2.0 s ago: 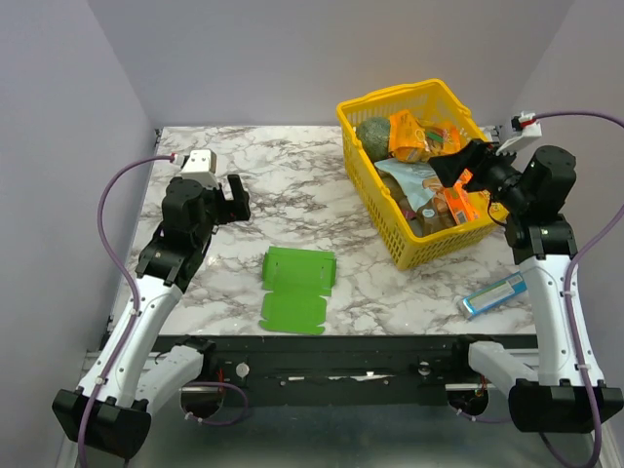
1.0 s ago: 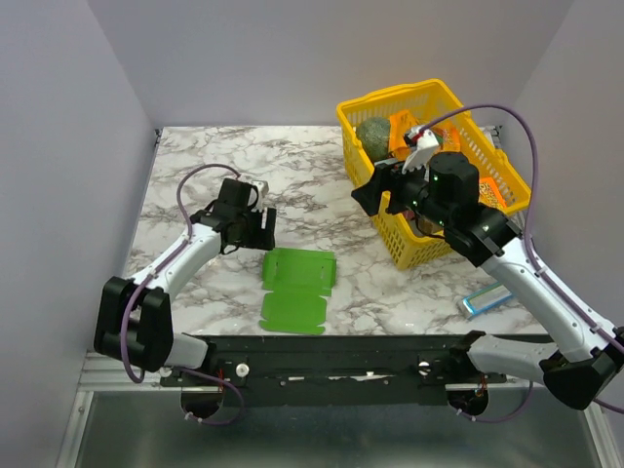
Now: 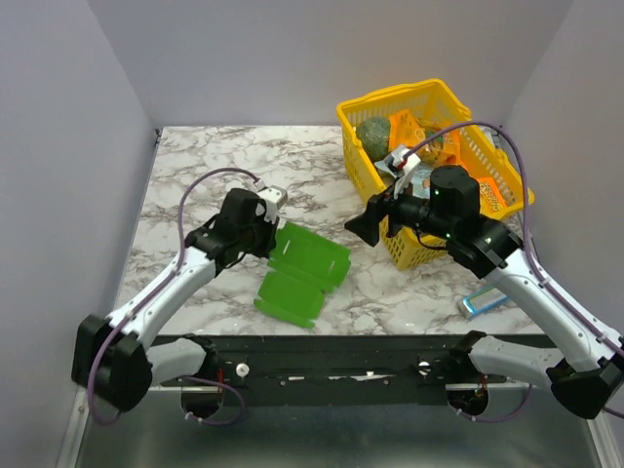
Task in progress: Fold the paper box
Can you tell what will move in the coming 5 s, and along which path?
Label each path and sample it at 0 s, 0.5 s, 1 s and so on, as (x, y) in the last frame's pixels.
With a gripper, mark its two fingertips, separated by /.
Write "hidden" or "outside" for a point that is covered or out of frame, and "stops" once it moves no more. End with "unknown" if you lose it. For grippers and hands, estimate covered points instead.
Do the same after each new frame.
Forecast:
green paper box: (303, 272) (308, 260) (313, 264) (313, 263) (313, 266) (322, 273) (318, 276) stops
robot's left gripper: (275, 244)/(275, 244) (280, 236)/(280, 236) (285, 240)/(285, 240) (285, 240)/(285, 240) (264, 230)/(291, 242) (268, 252)/(289, 253) (288, 240)/(305, 240) (300, 230)/(317, 225) (306, 226)/(319, 219) (310, 224)/(323, 217) (315, 223)/(323, 218)
robot's right gripper: (345, 224)/(365, 205) (327, 240)/(344, 217) (327, 239)/(337, 223) (329, 237)/(329, 237) (332, 240)/(332, 240) (342, 247)/(342, 247) (340, 251)/(340, 251) (341, 250)/(341, 250) stops

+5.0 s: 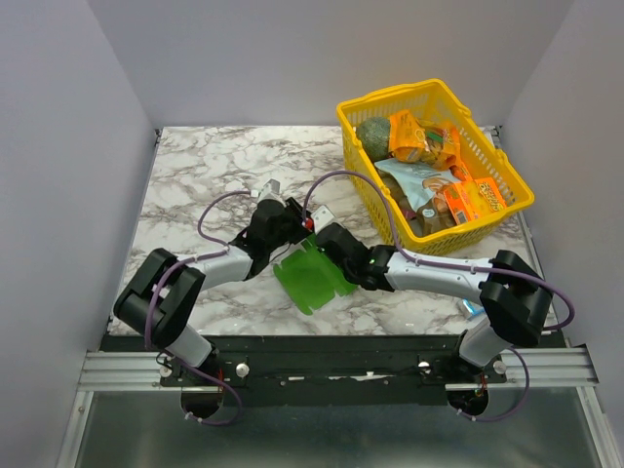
green paper box: (317, 272) (318, 274) (318, 275) (316, 276) (316, 279) (319, 281) (323, 282) (314, 273) (302, 270) stops
robot's left gripper: (315, 223)/(323, 218) (320, 237)/(325, 234) (302, 237)/(314, 234) (293, 252)/(307, 253) (297, 257)/(308, 258) (307, 261)/(315, 263) (313, 258)/(313, 258) (293, 265)/(293, 265) (279, 266)/(279, 266) stops
robot's right gripper: (343, 245)/(343, 245) (346, 248)/(346, 248) (344, 248)/(344, 248) (338, 251)/(338, 251) (338, 252)/(338, 252) (340, 253)/(340, 253) (341, 252)/(341, 252) (317, 241)/(341, 228) (294, 234)/(316, 240) (297, 234)/(313, 251) (300, 222)/(312, 243)

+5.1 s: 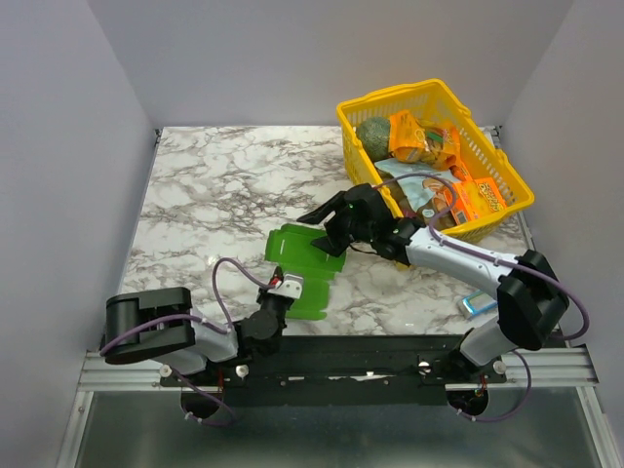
green paper box: (302, 268) (290, 255) (285, 246) (282, 245) (275, 232) (272, 231) (273, 234) (275, 235) (278, 231) (290, 232) (291, 231)
robot's left gripper: (279, 267)/(279, 267) (267, 258)/(267, 258) (264, 252)/(264, 252) (263, 251)/(263, 251) (257, 248)/(257, 248) (257, 248)/(257, 248) (259, 249)/(259, 249) (261, 249)/(261, 249) (263, 249)/(263, 249) (252, 248)/(283, 254) (270, 251)/(299, 270)
robot's right gripper: (302, 219)/(313, 241) (300, 210)/(310, 233) (297, 204)/(306, 227) (298, 210)/(300, 217) (289, 212)/(290, 217) (279, 202)/(282, 212) (276, 196)/(282, 216) (277, 194)/(285, 216) (285, 203)/(287, 208) (294, 202)/(294, 202) (305, 198)/(305, 198)

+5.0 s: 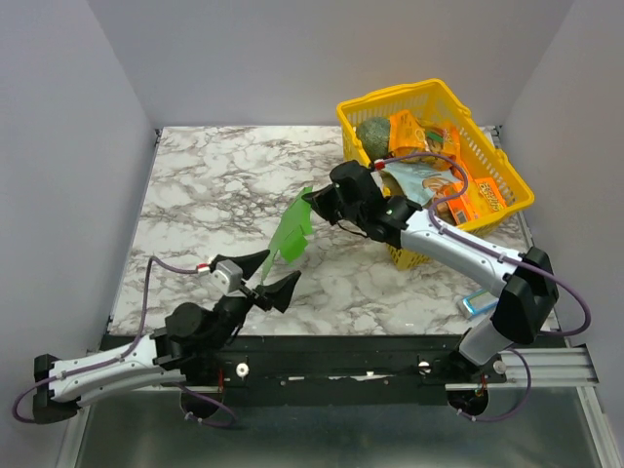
green paper box: (291, 231) (296, 228) (302, 228) (310, 234) (312, 237) (309, 247) (306, 261) (310, 263) (318, 259) (328, 258) (331, 257)
robot's left gripper: (270, 251)/(299, 270) (282, 248)/(314, 267) (282, 241)/(311, 260) (291, 241)/(319, 264) (306, 246)/(319, 256) (293, 245)/(301, 250) (295, 247)/(301, 252) (294, 253)/(301, 259) (283, 254)/(307, 269) (271, 261)/(297, 270) (285, 240)/(311, 251)
robot's right gripper: (305, 198)/(305, 198) (309, 200)/(309, 200) (315, 199)/(315, 199) (323, 211)/(323, 211) (323, 213)/(323, 213) (316, 206)/(325, 216) (308, 222)/(322, 235) (312, 225)/(317, 230) (313, 233)/(313, 233) (318, 229)/(318, 229) (320, 226)/(320, 226)

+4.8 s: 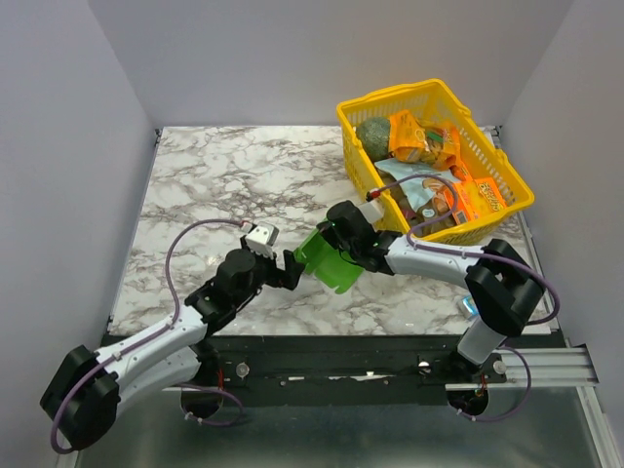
green paper box: (330, 256) (332, 257) (334, 258) (336, 257) (330, 268) (327, 276) (326, 278) (326, 278) (327, 280) (330, 280) (334, 278)
yellow basket of groceries: (429, 174) (429, 174) (429, 174) (429, 174) (432, 172) (434, 172) (441, 169) (458, 161) stops
robot's left gripper: (276, 253)/(303, 263) (289, 240)/(310, 251) (306, 244)/(309, 246) (304, 242)/(304, 242) (290, 252)/(290, 252) (293, 263)/(293, 263) (290, 261)/(290, 261) (290, 261)/(290, 261) (293, 262)/(293, 262) (297, 261)/(297, 261) (300, 264)/(300, 264)
robot's right gripper: (320, 227)/(320, 227) (321, 227)/(321, 227) (322, 227)/(322, 227) (313, 232)/(330, 246) (333, 249)/(350, 259) (327, 240)/(340, 251) (330, 235)/(345, 246) (376, 217)/(391, 229) (355, 230)/(365, 241) (327, 244)/(336, 255) (322, 246)/(328, 252)

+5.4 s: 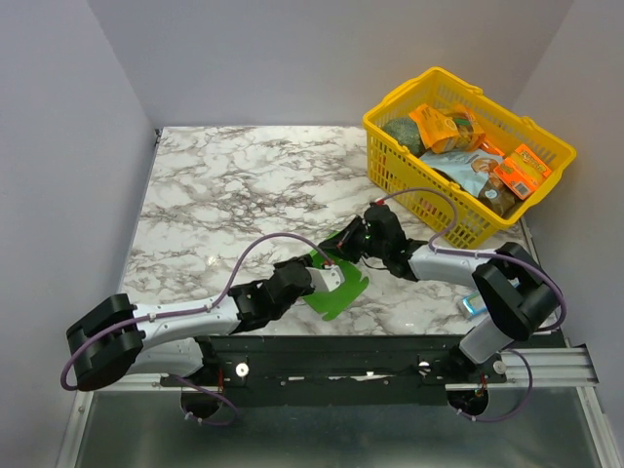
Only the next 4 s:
robot's left gripper: (296, 258)/(303, 271) (287, 242)/(315, 266) (277, 290)/(302, 296) (269, 288)/(291, 287) (271, 243)/(293, 243) (286, 248)/(306, 251) (290, 249)/(309, 253) stops
robot's right gripper: (321, 245)/(321, 245) (327, 242)/(327, 242) (341, 232)/(341, 232) stops

